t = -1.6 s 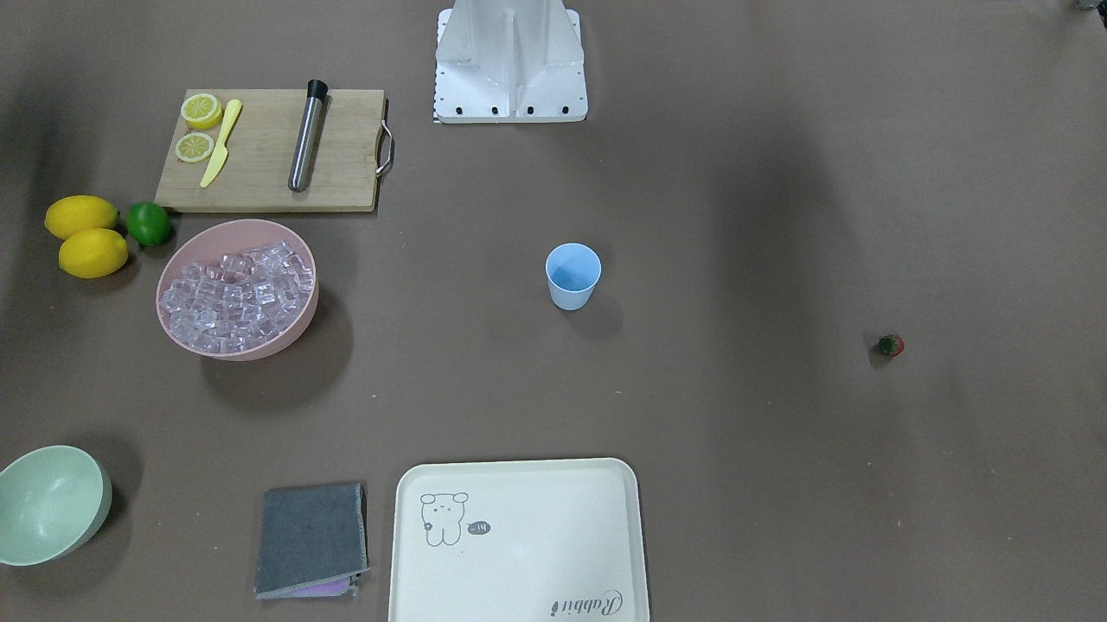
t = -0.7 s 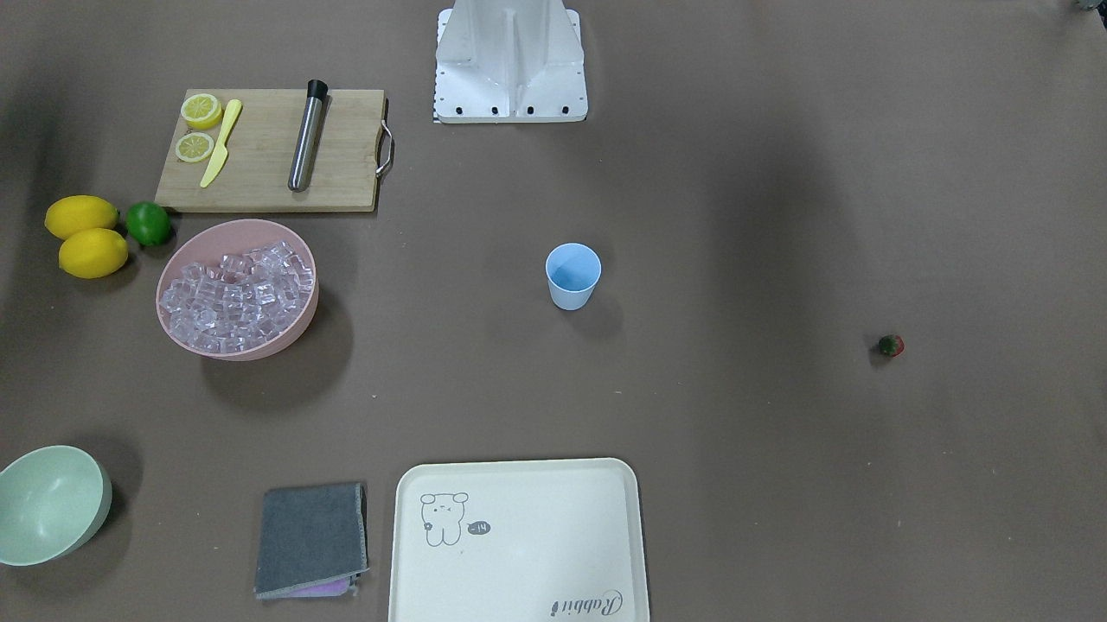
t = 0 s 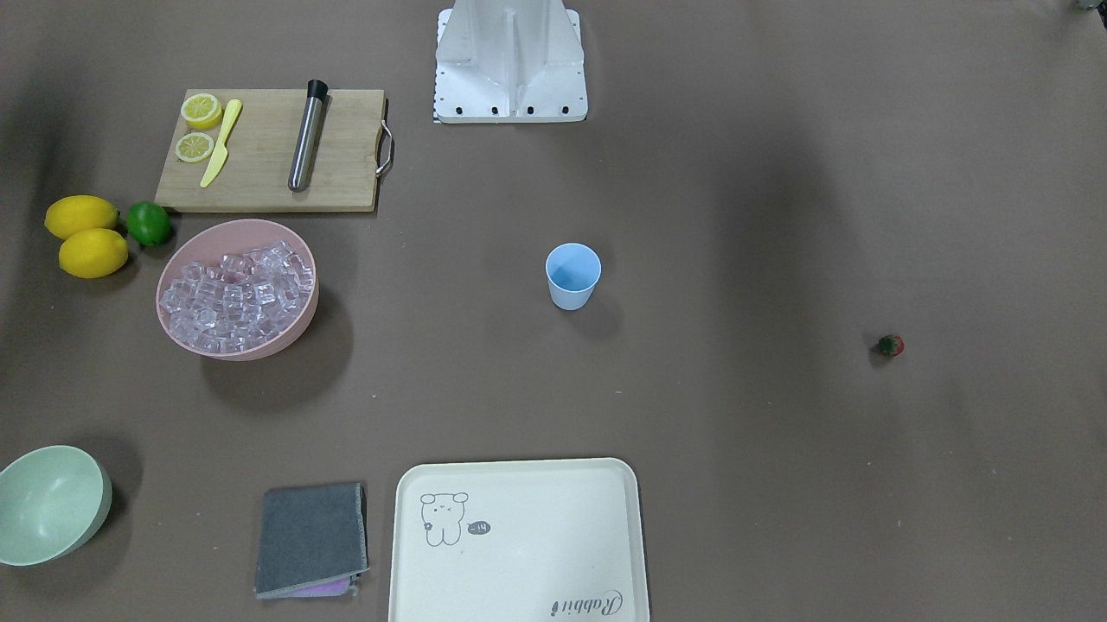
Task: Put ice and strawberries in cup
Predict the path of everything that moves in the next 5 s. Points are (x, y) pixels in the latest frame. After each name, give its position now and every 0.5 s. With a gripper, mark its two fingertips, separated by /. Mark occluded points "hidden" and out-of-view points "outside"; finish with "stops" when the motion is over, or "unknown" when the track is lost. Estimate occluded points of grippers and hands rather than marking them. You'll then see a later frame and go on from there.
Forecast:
clear ice cube: (273, 261) (273, 261) (273, 261) (273, 261) (273, 261) (274, 261) (274, 260) (275, 259) (273, 258) (321, 256) (413, 253)
robot's left gripper: outside outside outside outside stops
robot's right gripper: outside outside outside (184, 266)/(120, 252) (260, 262)/(202, 250) (283, 261)/(230, 251) (288, 261)/(246, 254) (282, 257)/(257, 252) (276, 259)/(261, 256) (327, 257)/(311, 255) (439, 248)/(423, 245)

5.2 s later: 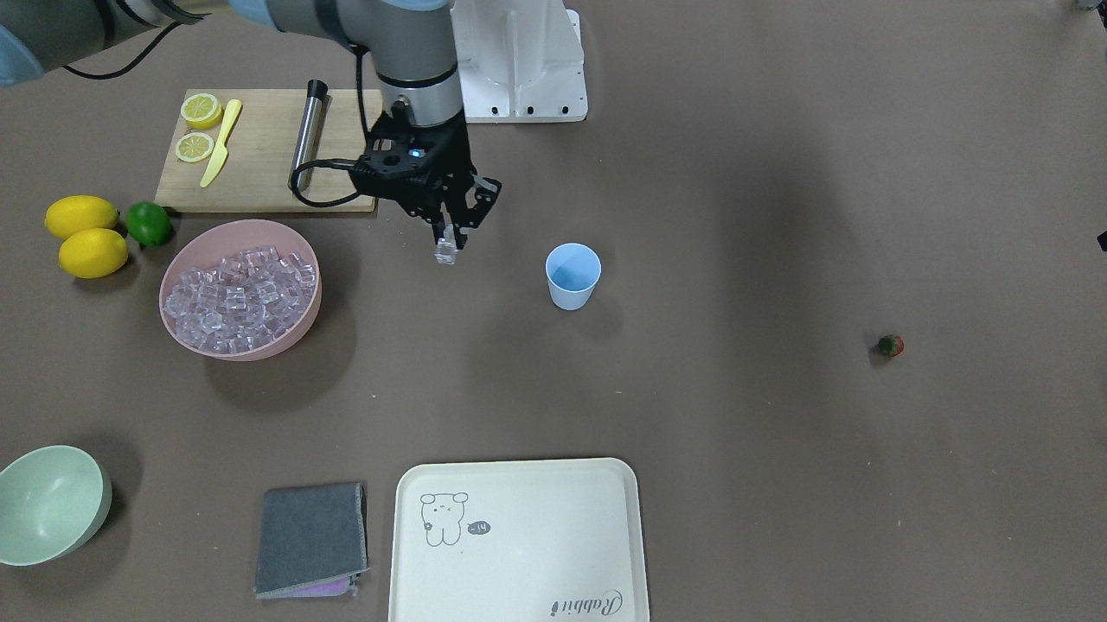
clear ice cube: (446, 252) (493, 263) (539, 274) (573, 282) stops
robot's left gripper: outside/(1105, 245) outside/(1105, 244) outside/(1104, 242) outside/(1102, 240) outside/(1098, 238) outside/(1098, 236) outside/(1097, 234) outside/(1096, 233) outside/(1091, 234) stops
robot's right gripper: (481, 251)/(465, 247) (559, 251)/(544, 246) (585, 254)/(570, 250) (589, 265)/(563, 259) (564, 275)/(502, 255) (425, 262)/(355, 253) (323, 267)/(247, 267) (274, 287)/(204, 289) (280, 291)/(219, 291) (284, 285)/(232, 285) (286, 285)/(241, 285)

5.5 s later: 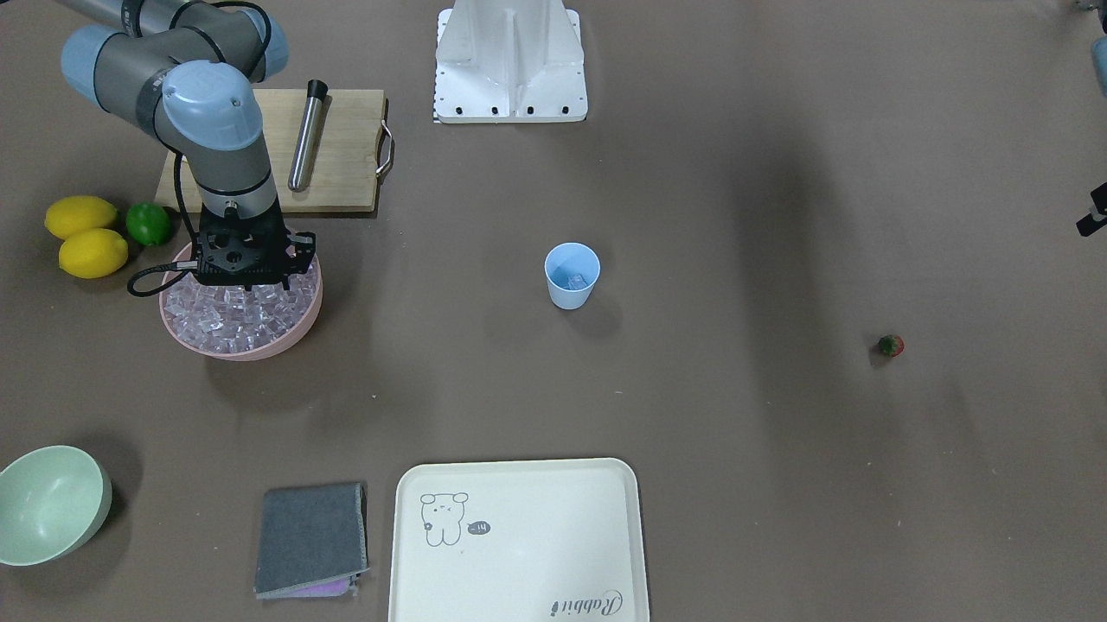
clear ice cube: (268, 292) (267, 292) (285, 289) (306, 285) (409, 269) (509, 263) (541, 268) (558, 274) (573, 280) stops
robot's left gripper: outside/(1084, 231) outside/(1083, 231) outside/(1083, 231) outside/(1083, 231) outside/(1083, 230) outside/(1084, 230) outside/(1083, 230) outside/(1083, 231) outside/(1086, 237) outside/(1084, 261) (1080, 294)/(1013, 285)
robot's right gripper: (283, 287)/(248, 288) (278, 288)/(250, 289) (271, 290)/(252, 291) (315, 284)/(296, 283) (420, 266)/(403, 263) (533, 259)/(516, 256) (582, 253)/(566, 249) (597, 258)/(551, 248) (495, 290)/(431, 273) (308, 290)/(231, 283) (119, 294)/(30, 301)

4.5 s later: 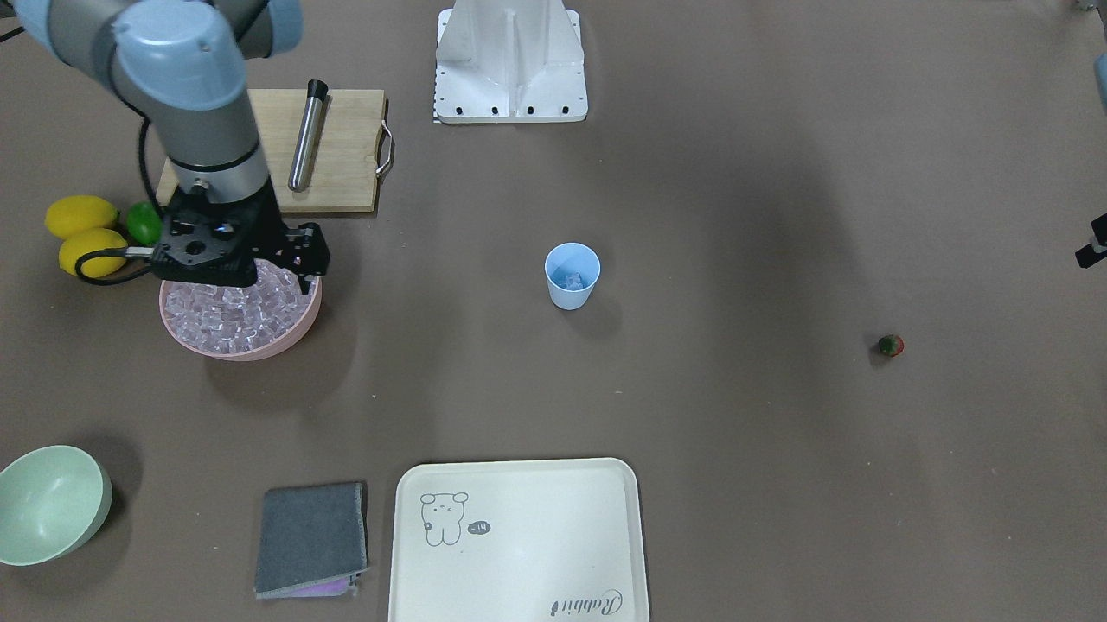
robot's left gripper: outside/(1084, 261) (1080, 294)/(1013, 285) (1026, 321)/(958, 307) (983, 350)/(916, 330) (955, 366)/(893, 347) (915, 361)/(856, 338) (937, 355)/(877, 334) (924, 351)/(866, 331) (912, 355)/(868, 339) (903, 359)/(865, 345) (898, 357)/(877, 349)
robot's right gripper: (308, 290)/(231, 283) (119, 294)/(30, 301) outside outside outside stops

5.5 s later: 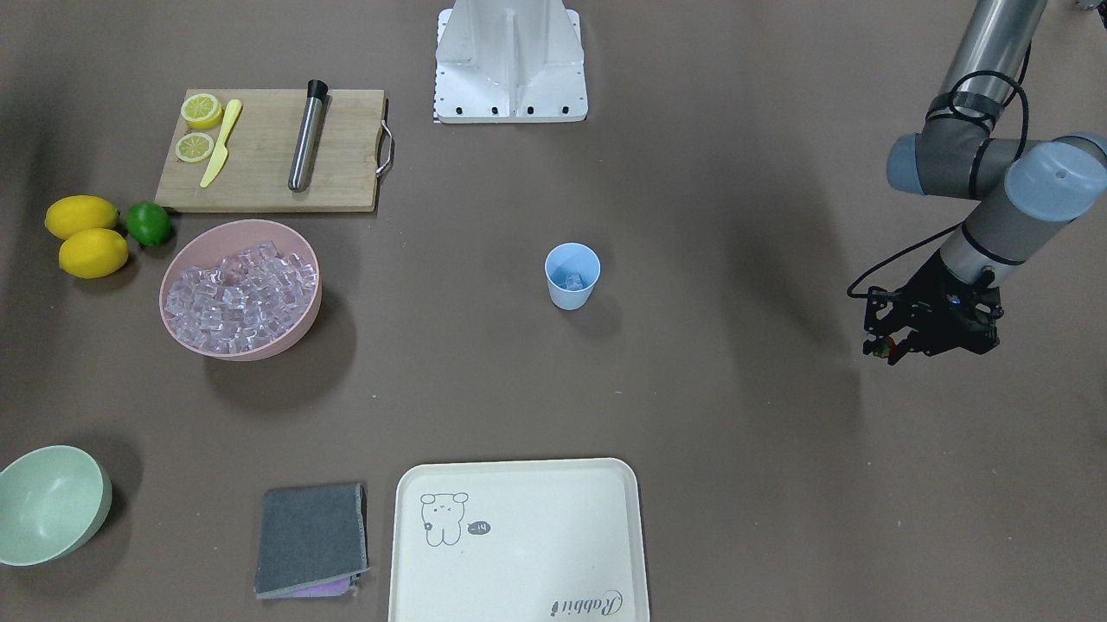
red strawberry: (884, 347) (775, 319) (672, 282) (571, 244) (573, 250) (574, 256) (574, 263) (573, 270) stops
robot's left gripper: (888, 360)/(867, 351) (780, 334)/(761, 323) (650, 287)/(633, 275) (566, 255)/(550, 241) (571, 262)/(555, 249) (578, 271)/(561, 257) (598, 275)/(553, 237) (703, 305)/(657, 274) (937, 314)/(887, 285) (1091, 284)/(1037, 267) outside/(1093, 247)

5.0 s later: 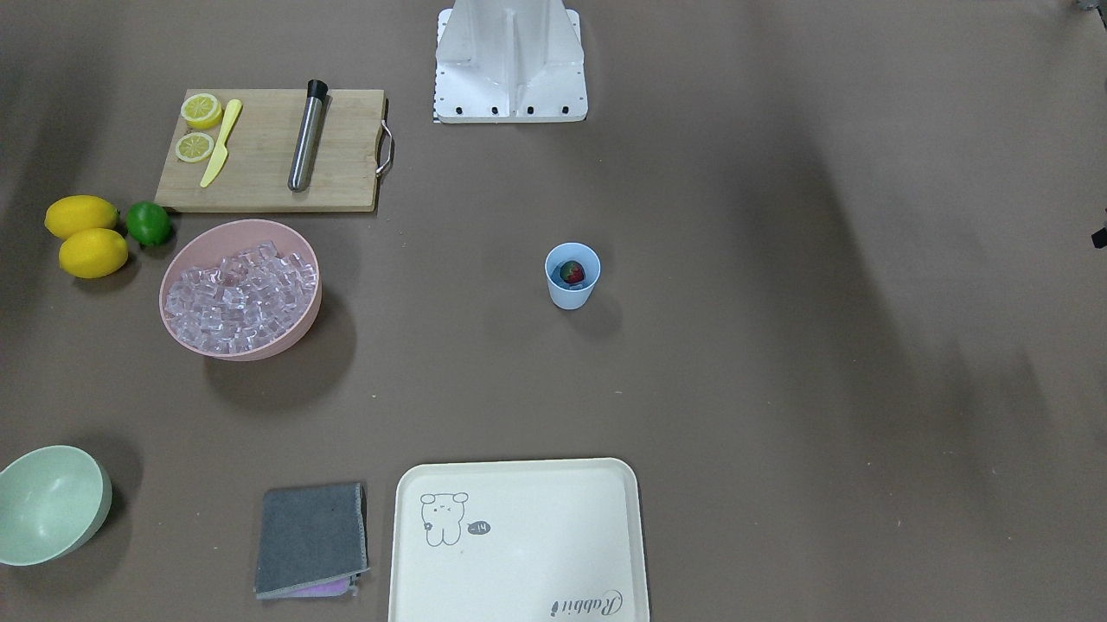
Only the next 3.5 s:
robot's left gripper: outside/(1096, 244) outside outside outside outside stops

